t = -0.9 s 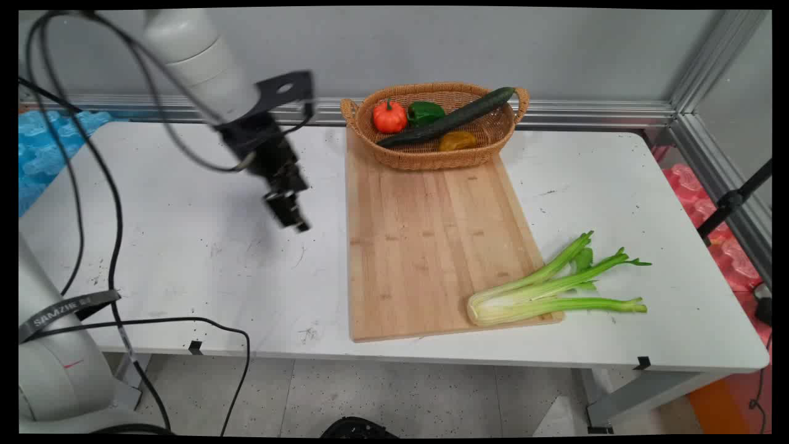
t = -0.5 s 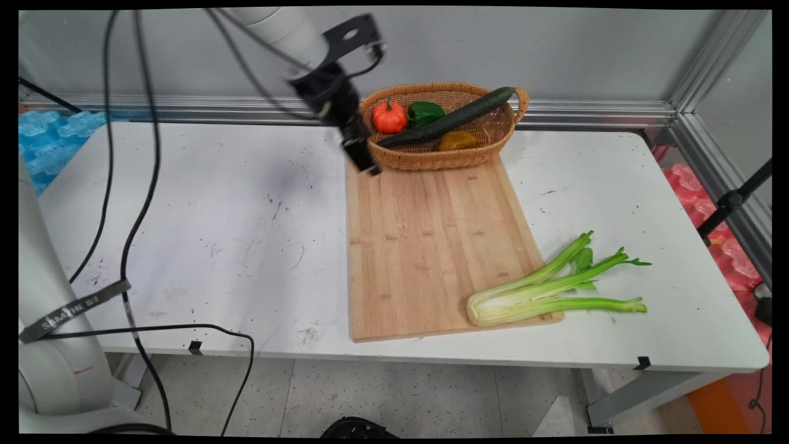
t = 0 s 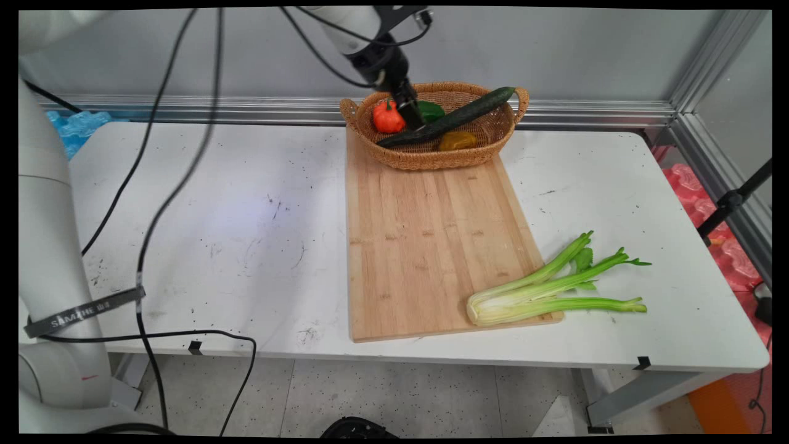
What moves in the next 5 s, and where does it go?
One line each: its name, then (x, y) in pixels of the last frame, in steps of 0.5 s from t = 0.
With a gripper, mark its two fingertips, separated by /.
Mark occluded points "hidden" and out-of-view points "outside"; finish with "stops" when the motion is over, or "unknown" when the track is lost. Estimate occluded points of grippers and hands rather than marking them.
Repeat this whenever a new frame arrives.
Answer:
dark green cucumber: (452, 120) (452, 120) (452, 120) (452, 119) (451, 119) (456, 114) (467, 102) (484, 104) (487, 128) (471, 180) (455, 220)
robot gripper: (419, 130)/(414, 118) (446, 120)/(440, 109) (464, 120)/(457, 109) (472, 121)/(463, 108) (470, 121)/(461, 107) (474, 114)/(467, 102) (489, 99)/(483, 88) (512, 100)/(505, 88) (520, 124)/(514, 111) (504, 180)/(499, 165) (487, 221)/(482, 206)

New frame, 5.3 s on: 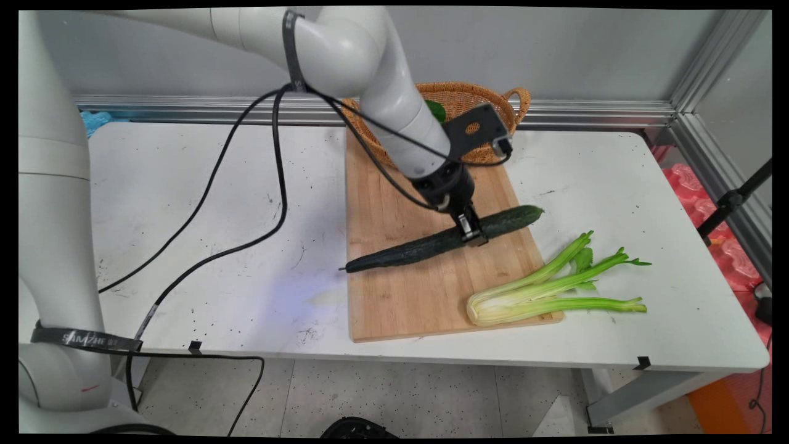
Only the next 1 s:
dark green cucumber: (446, 241) (445, 258) (447, 267)
robot gripper: (477, 243)/(473, 227) (475, 260)/(471, 244) (481, 271)/(483, 254)

